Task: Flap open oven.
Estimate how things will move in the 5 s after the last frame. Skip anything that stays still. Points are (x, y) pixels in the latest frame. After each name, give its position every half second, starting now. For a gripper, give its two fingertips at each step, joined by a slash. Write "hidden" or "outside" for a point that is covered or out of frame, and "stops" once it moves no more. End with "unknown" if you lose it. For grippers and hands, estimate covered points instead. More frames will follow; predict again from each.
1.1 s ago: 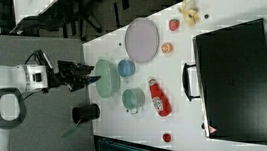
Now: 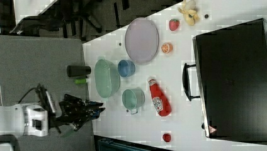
oven door with black handle: (194, 81) (194, 81) (194, 81) (194, 81) (194, 81) (194, 81) (193, 81) (191, 81) (188, 81) stops
black robot gripper: (103, 104)/(105, 109) (114, 99)/(117, 103) (149, 91)/(153, 94) (177, 85)/(181, 88) (185, 85)/(188, 87) (192, 85)/(195, 87) (194, 85)/(196, 86) (186, 84)/(187, 85) (178, 83)/(179, 84) (170, 80)/(171, 82) (161, 76)/(163, 79)

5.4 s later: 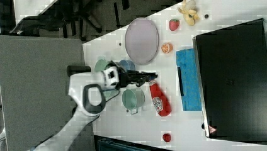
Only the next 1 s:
black robot gripper: (156, 73)/(158, 76) (130, 82)/(132, 85) (115, 87)/(117, 91)

